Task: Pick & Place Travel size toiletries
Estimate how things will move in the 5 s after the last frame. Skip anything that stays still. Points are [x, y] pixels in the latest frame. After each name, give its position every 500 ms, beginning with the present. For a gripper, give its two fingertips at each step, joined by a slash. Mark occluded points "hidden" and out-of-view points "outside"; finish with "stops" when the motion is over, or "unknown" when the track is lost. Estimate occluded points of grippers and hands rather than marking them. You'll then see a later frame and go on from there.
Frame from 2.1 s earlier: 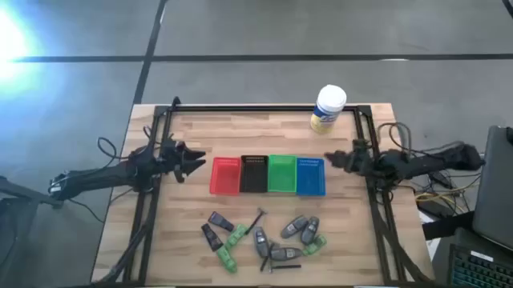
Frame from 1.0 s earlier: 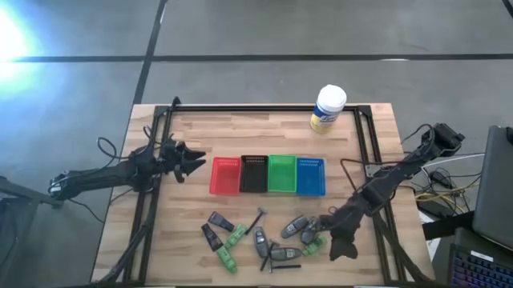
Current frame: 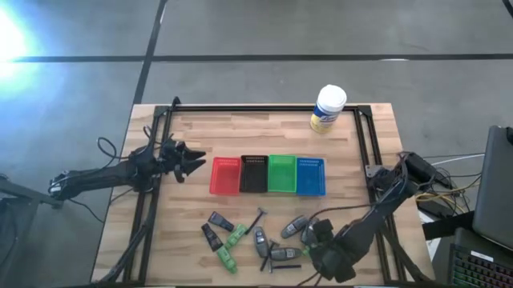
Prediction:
green tube: [314, 245] hidden hidden [322, 217] [315, 184] [314, 177] stops
robot's right gripper: [328, 261]/[321, 245] [321, 251]/[315, 236] [321, 253]/[318, 244] [326, 242]/[330, 237] [310, 179]/[317, 179] [299, 194]/[312, 188] [317, 243]/[318, 227] [315, 239]/[309, 222] [313, 240]/[304, 223] [312, 239]/[308, 228] [306, 231]/[308, 219]

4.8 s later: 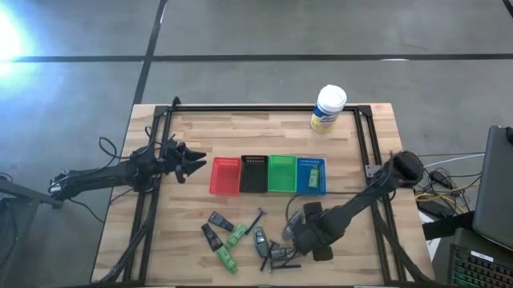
gray bottle: [293, 226] [293, 226] [293, 226] [293, 226] [293, 226] [293, 226] [290, 222] hidden hidden [287, 175] [287, 175]
robot's right gripper: [313, 239]/[311, 227] [275, 177]/[283, 172] [271, 172]/[282, 170] [281, 194]/[291, 181] [306, 225]/[299, 209] [304, 231]/[291, 219] [298, 224]/[292, 215] [286, 190]/[295, 185] [278, 177]/[288, 178] [277, 181]/[292, 180] [291, 237]/[298, 221]

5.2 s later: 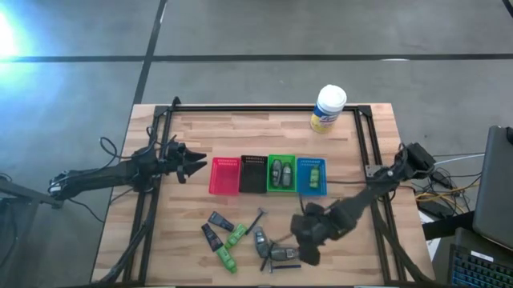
gray bottle: [285, 254] [285, 254] [285, 254] [285, 254] hidden hidden hidden [282, 196] [280, 190] [277, 181] [275, 175]
robot's right gripper: [298, 247]/[301, 229] [292, 265]/[292, 243] [288, 265]/[287, 245] [286, 265]/[286, 245] [283, 261]/[283, 245] [288, 251]/[290, 240] [283, 219]/[292, 211] [282, 212]/[291, 205] [269, 187]/[280, 185] [273, 177]/[284, 176] [270, 172]/[281, 173]

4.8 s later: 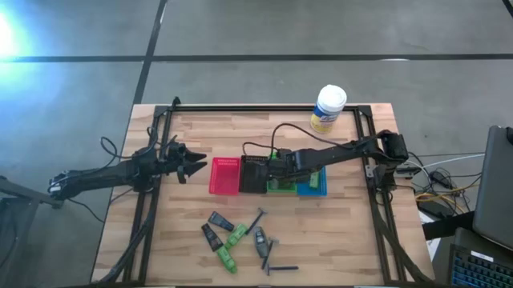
gray bottle: [261, 242] [261, 242] [261, 242] [261, 242] [261, 242] hidden hidden hidden hidden hidden [285, 171]
robot's left gripper: [206, 157]/[207, 163] [206, 157]/[207, 163] [206, 157]/[207, 163] [206, 157]/[207, 163] [206, 158]/[207, 164] [206, 158]/[207, 164] [206, 158]/[207, 164] [206, 158]/[207, 164] [206, 158]/[207, 164] [207, 163]/[206, 164] [201, 168]/[204, 171]
robot's right gripper: [268, 175]/[278, 176] [269, 173]/[284, 172] [266, 217]/[281, 210] [254, 241]/[273, 233] [254, 246]/[271, 234] [257, 248]/[271, 237] [263, 239]/[272, 231] [280, 181]/[291, 178] [277, 174]/[291, 175] [278, 178]/[297, 176] [285, 192]/[299, 183]

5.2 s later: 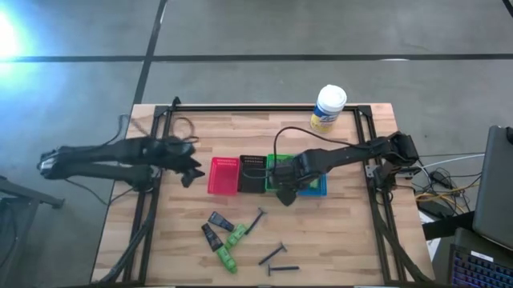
dark navy tube: [212, 238] [212, 238] [212, 238] [213, 235] [216, 213] [222, 169] [227, 180] stops
dark navy tube: [221, 222] [221, 222] [221, 222] [221, 222] [221, 222] [221, 222] [221, 222] [221, 222] hidden hidden [220, 168]
robot's left gripper: [202, 167]/[206, 174] [207, 212]/[201, 223] [211, 225]/[204, 234] [212, 233]/[207, 238] [205, 217]/[203, 223] [222, 174]/[226, 174] [226, 179]/[234, 180] [225, 210]/[219, 223] [235, 221]/[229, 232] [232, 224]/[230, 229] [224, 163]/[228, 164]
robot's right gripper: [290, 194]/[302, 182] [302, 197]/[314, 182] [305, 197]/[316, 185] [305, 196]/[314, 186] [305, 192]/[313, 184] [302, 185]/[312, 177] [301, 186]/[313, 176] [301, 188]/[314, 176] [301, 189]/[314, 178] [303, 188]/[314, 178] [304, 180]/[315, 171]

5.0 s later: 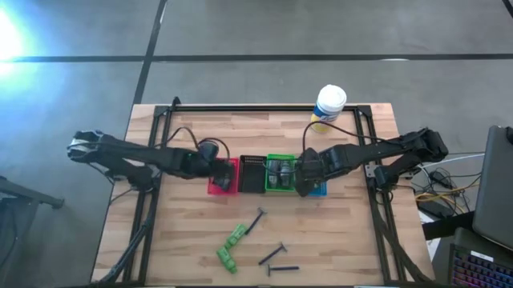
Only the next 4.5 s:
green tube: [227, 259] [227, 259] [227, 259] [227, 259] [228, 260] [229, 260] [229, 262] [235, 253] [253, 219] [255, 211]
robot's left gripper: [224, 163]/[228, 164] [224, 166]/[232, 168] [224, 225]/[220, 237] [231, 244]/[223, 254] [226, 255]/[217, 262] [229, 252]/[222, 260] [231, 259]/[224, 268] [234, 250]/[229, 257] [253, 209]/[251, 217] [264, 199]/[263, 207]
robot's right gripper: [304, 180]/[315, 171] [303, 181]/[316, 170] [304, 188]/[317, 175] [310, 200]/[323, 188] [311, 209]/[327, 200] [307, 212]/[324, 203] [307, 211]/[324, 203] [287, 228]/[299, 218] [269, 225]/[277, 217] [263, 220]/[271, 214]

